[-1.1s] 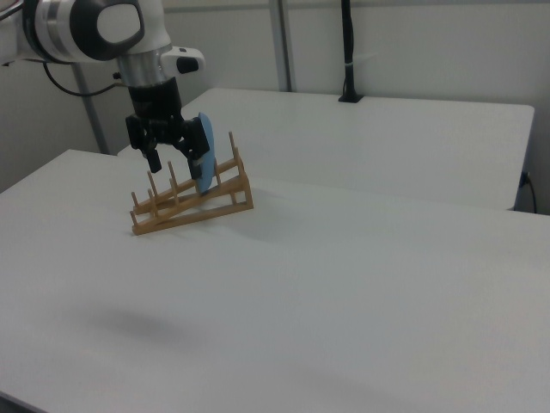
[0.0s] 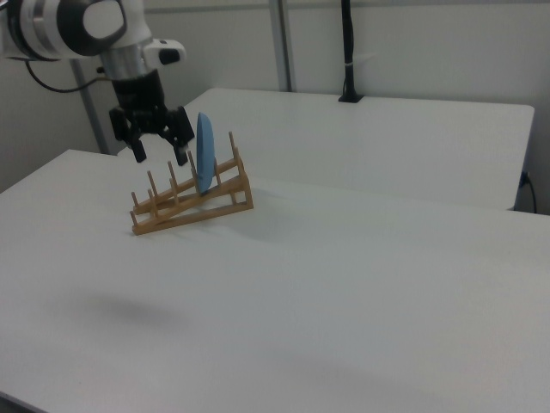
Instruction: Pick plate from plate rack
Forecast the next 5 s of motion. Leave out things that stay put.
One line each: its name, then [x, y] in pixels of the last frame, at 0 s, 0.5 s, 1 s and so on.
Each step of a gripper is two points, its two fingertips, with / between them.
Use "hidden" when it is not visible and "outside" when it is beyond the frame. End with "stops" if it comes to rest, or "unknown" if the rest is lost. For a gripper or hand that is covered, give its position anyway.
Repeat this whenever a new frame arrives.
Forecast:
gripper: [183, 162]/[145, 160] [183, 133]/[155, 136] [201, 125]/[181, 131] [214, 137]/[204, 141] [213, 135]/[206, 138] [211, 134]/[204, 137] [209, 134]/[203, 135] [204, 132]/[201, 133] [202, 131]/[202, 131] [201, 118]/[201, 118] [206, 120]/[195, 123]

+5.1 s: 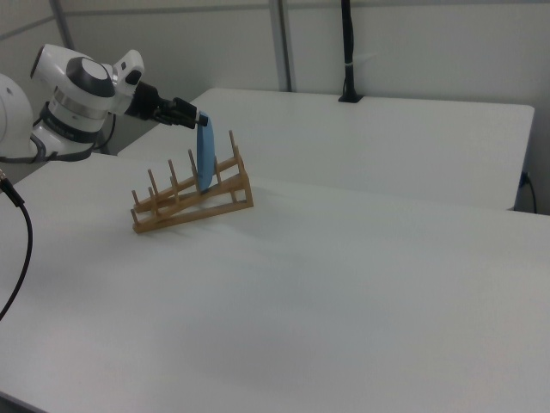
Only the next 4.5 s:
blue plate: [205, 151] [205, 151] [205, 147] [203, 144] [199, 148] [189, 175] [172, 236] [164, 263] [156, 290] [152, 305]
gripper: [207, 122]/[195, 125] [209, 134]/[200, 136] [212, 140]/[207, 141] [211, 121]/[209, 122] [220, 116]/[219, 116] [224, 165]/[222, 165] [212, 234]/[210, 235] [200, 288]/[197, 288] [218, 263]/[187, 264] [199, 190]/[159, 187]

